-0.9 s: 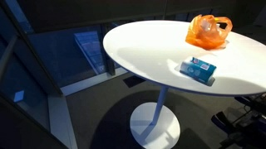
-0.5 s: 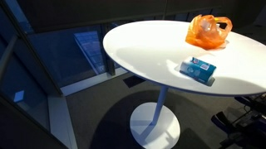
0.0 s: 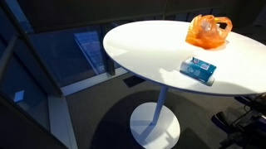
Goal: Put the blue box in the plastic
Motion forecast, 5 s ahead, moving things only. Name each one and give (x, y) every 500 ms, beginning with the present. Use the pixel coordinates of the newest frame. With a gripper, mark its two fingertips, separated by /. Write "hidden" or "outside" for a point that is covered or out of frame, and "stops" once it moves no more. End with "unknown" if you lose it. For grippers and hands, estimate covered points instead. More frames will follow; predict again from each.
blue box: (198, 70) (198, 70) (198, 70) (198, 70) (198, 70) (198, 70) (198, 69) (207, 50) (219, 26) (225, 14) (227, 10)
black robot gripper: outside outside (226, 43)/(230, 36) (225, 46)/(229, 38) (212, 57)/(221, 47) (201, 68)/(208, 57) (197, 72)/(203, 64) (205, 54)/(209, 52) (216, 29)/(218, 34) (221, 16)/(223, 24) (222, 12)/(225, 18)

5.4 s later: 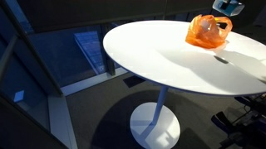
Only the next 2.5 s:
blue box: (228, 7) (227, 6) (222, 8) (217, 11) (214, 12) hidden
black robot gripper: (223, 9)/(226, 14) (221, 7)/(227, 11) (216, 9)/(224, 11) (211, 12)/(219, 12) (208, 13)/(218, 12) (206, 14)/(223, 10)

